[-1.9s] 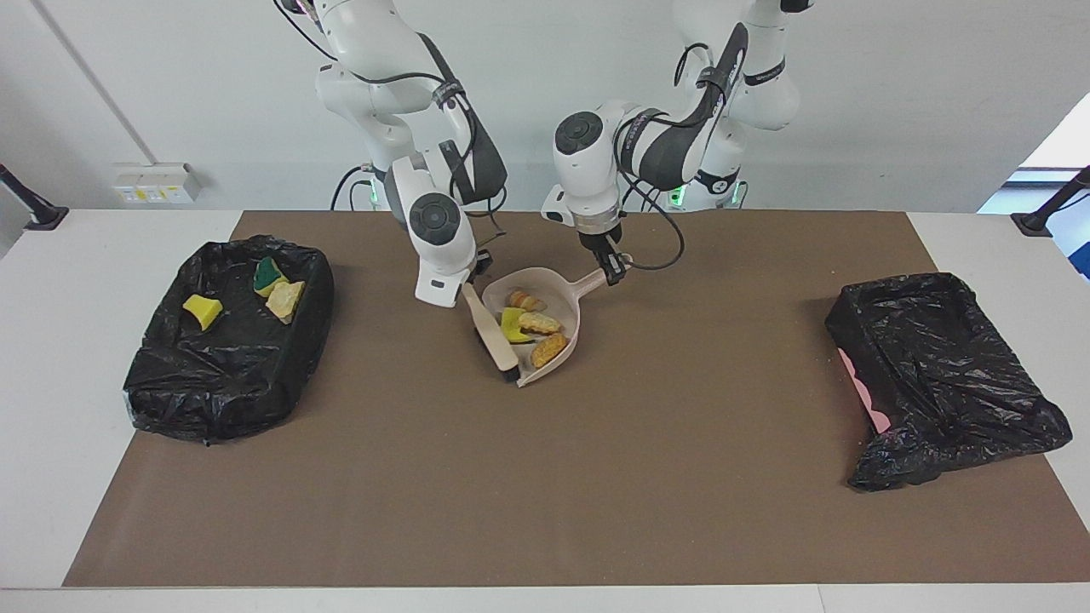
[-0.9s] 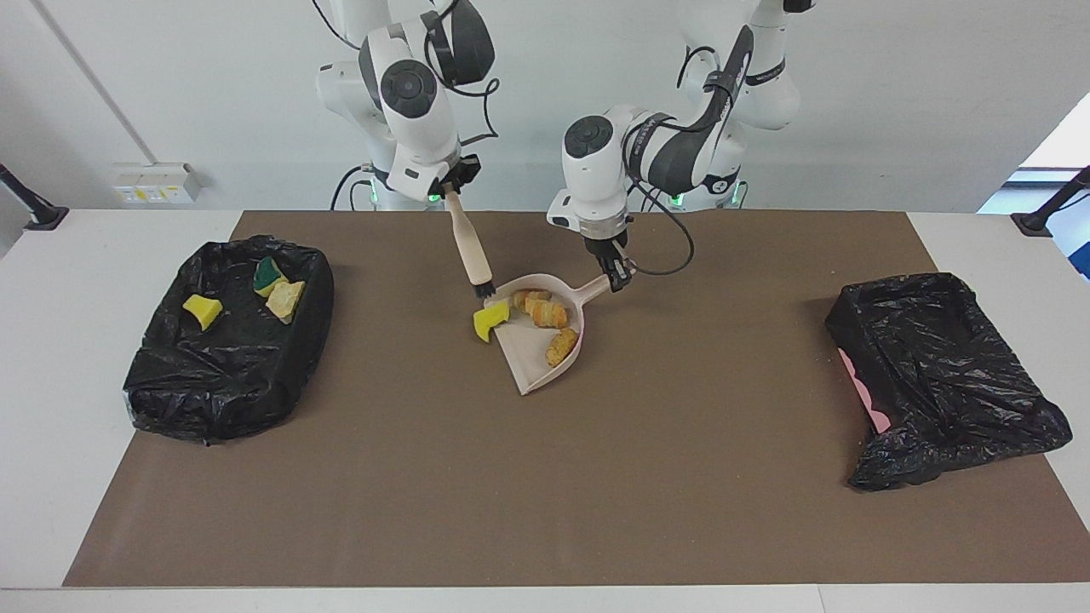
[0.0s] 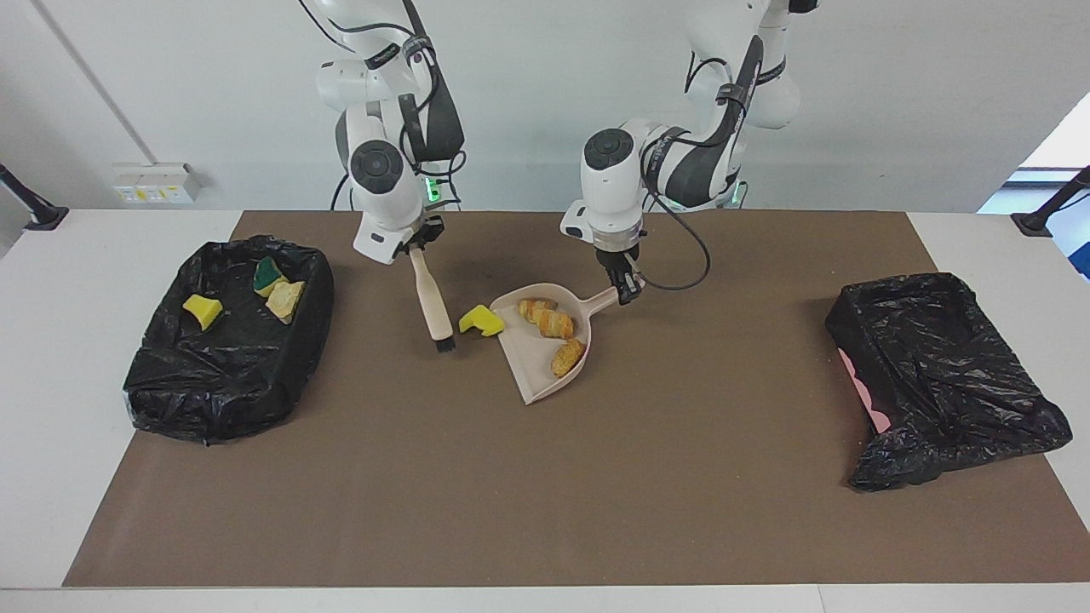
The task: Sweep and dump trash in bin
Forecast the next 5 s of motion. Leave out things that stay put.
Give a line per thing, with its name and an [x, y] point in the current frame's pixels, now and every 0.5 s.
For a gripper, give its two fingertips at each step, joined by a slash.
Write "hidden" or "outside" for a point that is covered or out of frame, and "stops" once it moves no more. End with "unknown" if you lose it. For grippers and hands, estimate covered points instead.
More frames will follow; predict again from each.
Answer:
beige dustpan: [547, 337] [547, 337] [548, 337] [559, 337] [643, 339] [763, 333] [875, 321] [946, 314] [1003, 316] [1014, 308] [1017, 295]
beige hand brush with black bristles: [431, 298] [490, 293] [502, 288] [499, 285] [510, 260] [523, 247] stops
yellow sponge scrap: [482, 320] [518, 317] [528, 314] [533, 313] [612, 313] [726, 309] [834, 302] [900, 297] [934, 307] [907, 314] [903, 310]
croissant: [545, 317] [548, 317] [555, 320] [565, 321] [650, 322] [768, 316] [878, 305] [948, 298] [983, 302] [949, 310] [949, 324]
golden-brown bread piece: [567, 356] [567, 356] [567, 356] [575, 358] [664, 362] [792, 358] [914, 346] [986, 336] [1006, 346] [941, 351] [926, 346]
robot's left gripper: [617, 292]/[624, 303] [618, 292]/[624, 303] [622, 294]/[628, 305] [640, 300]/[646, 312] [719, 298]/[726, 311] [844, 287]/[855, 300] [942, 264]/[958, 275] [1058, 252]/[1077, 263] outside outside outside
robot's right gripper: [411, 252]/[424, 248] [474, 246]/[485, 242] [483, 241]/[495, 238] [477, 235]/[489, 231] [480, 200]/[493, 199] [521, 202]/[533, 202] [528, 210]/[539, 210] [527, 213]/[538, 213] [525, 216]/[545, 216] [499, 233]/[541, 230] [423, 248]/[471, 243]

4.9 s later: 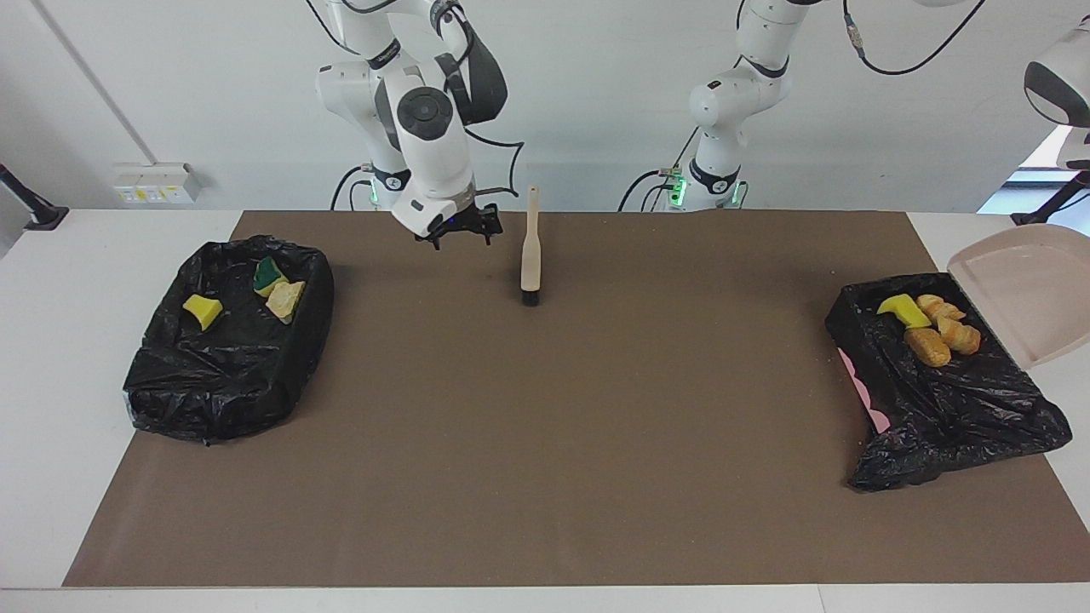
beige dustpan: [1029, 291] [943, 317] [867, 340] [748, 370] [630, 401] [569, 425] [549, 430] [542, 427] stops
robot's left gripper: outside [1028, 248]/[1045, 260] [855, 288]/[873, 297] [690, 324]/[706, 328] [621, 320]/[637, 322] [550, 344]/[566, 343] [527, 346]/[543, 345] [532, 352]/[578, 349] [619, 318]/[670, 315] [721, 278]/[779, 278] [806, 211]/[870, 215]
robot's right gripper: [435, 247]/[482, 242] [382, 255]/[434, 249] [344, 246]/[401, 242] [291, 228]/[351, 228] [234, 200]/[296, 201] [232, 201]/[294, 203] [233, 201]/[295, 203] [238, 201]/[301, 203] [240, 190]/[302, 193] stops

